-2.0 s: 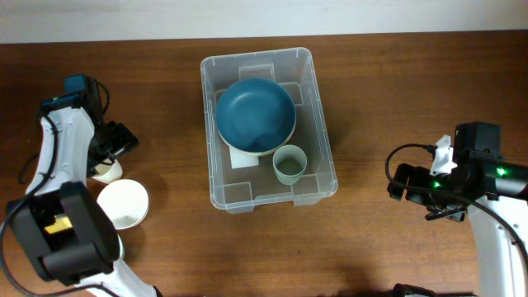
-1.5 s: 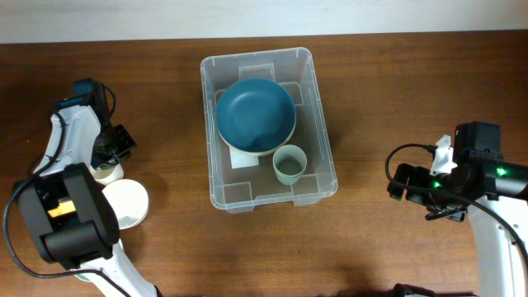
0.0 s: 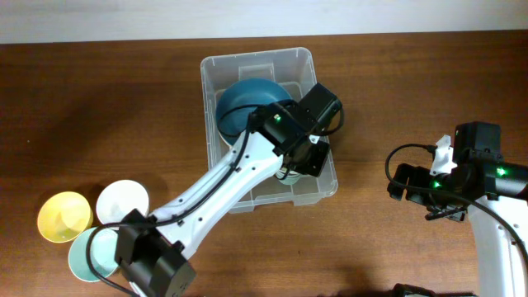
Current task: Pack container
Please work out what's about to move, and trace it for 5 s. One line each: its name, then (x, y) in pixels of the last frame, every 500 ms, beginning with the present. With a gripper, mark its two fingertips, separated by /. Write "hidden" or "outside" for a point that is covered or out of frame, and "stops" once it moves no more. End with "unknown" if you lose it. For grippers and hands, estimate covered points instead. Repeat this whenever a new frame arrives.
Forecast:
white bowl: (122, 205) (122, 205) (122, 205) (122, 205) (122, 205) (122, 205) (122, 205) (124, 204) (123, 188) (188, 158) (235, 149)
robot's left gripper: (307, 161)/(309, 162) (260, 137)/(276, 140) (256, 155)/(256, 155) (259, 161)/(259, 161) (253, 147)/(253, 147) (172, 120)/(197, 119) (114, 186)/(140, 168) (137, 200)/(156, 187) (146, 181)/(146, 181) (206, 127)/(206, 127) (259, 143)/(259, 143)

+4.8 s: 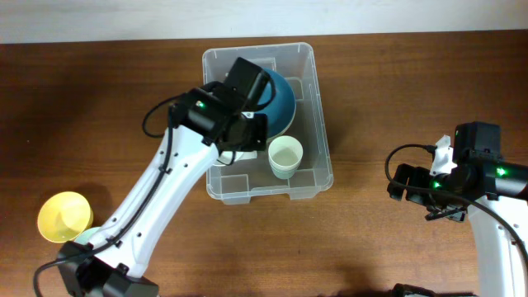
white bowl: (231, 142) (238, 156) (244, 166) (246, 168) (246, 168) (246, 168) (246, 168) (246, 168) (244, 168) hidden hidden
mint green bowl: (97, 254) (97, 254) hidden (97, 254) (99, 253) (108, 246) (120, 213) hidden (243, 167) stops
robot's left gripper: (250, 137)/(250, 137) (263, 157)/(263, 157) (248, 155)/(256, 155) (98, 172)/(126, 151) (115, 244)/(135, 220) (129, 235)/(130, 235) (152, 177)/(152, 177) (248, 153)/(248, 153) (257, 167)/(262, 167) (186, 127)/(204, 123) (78, 188)/(97, 168)

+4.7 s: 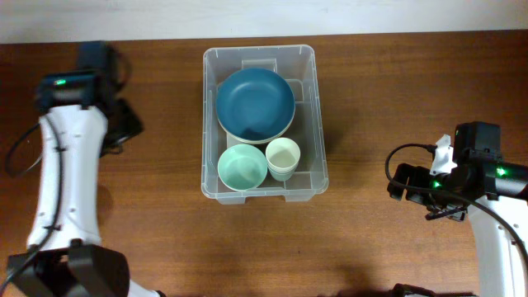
yellow bowl: hidden (65, 217) (75, 223) (83, 231) (103, 192) (182, 146) (231, 151) (239, 160) (239, 167) stops
robot's left gripper: (105, 150)/(127, 135) (90, 218)/(106, 197) (86, 223)/(99, 203) (96, 215)/(97, 213) (116, 191)/(116, 191) (209, 119)/(209, 119) (258, 150)/(258, 150) (245, 156)/(261, 157) (154, 83)/(178, 78) (106, 99)/(149, 84) (104, 116)/(151, 104)
robot's right gripper: (389, 188)/(430, 203) (389, 188)/(430, 203) (389, 188)/(430, 203) (389, 188)/(430, 203) (389, 188)/(430, 203) (389, 188)/(430, 203) (389, 188)/(430, 203) (389, 187)/(430, 202) (370, 146)/(412, 152) (353, 103)/(394, 105) (369, 126)/(413, 132)

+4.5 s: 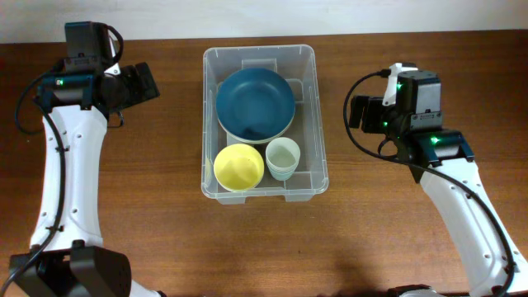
robot's left gripper: (106, 99)/(149, 84) (104, 116)/(151, 104) (126, 194)/(171, 186) (127, 197)/(172, 188) (127, 197)/(172, 189) (128, 197)/(172, 189) (128, 197)/(172, 189) (128, 197)/(172, 189) (128, 197)/(172, 189) (129, 202)/(173, 193) (133, 200)/(176, 196)
robot's right gripper: (353, 103)/(394, 105) (369, 126)/(413, 132) (382, 201)/(424, 210) (382, 202)/(424, 211) (382, 204)/(426, 211) (381, 194)/(427, 193) (369, 178)/(416, 172) (364, 185)/(408, 177) stops

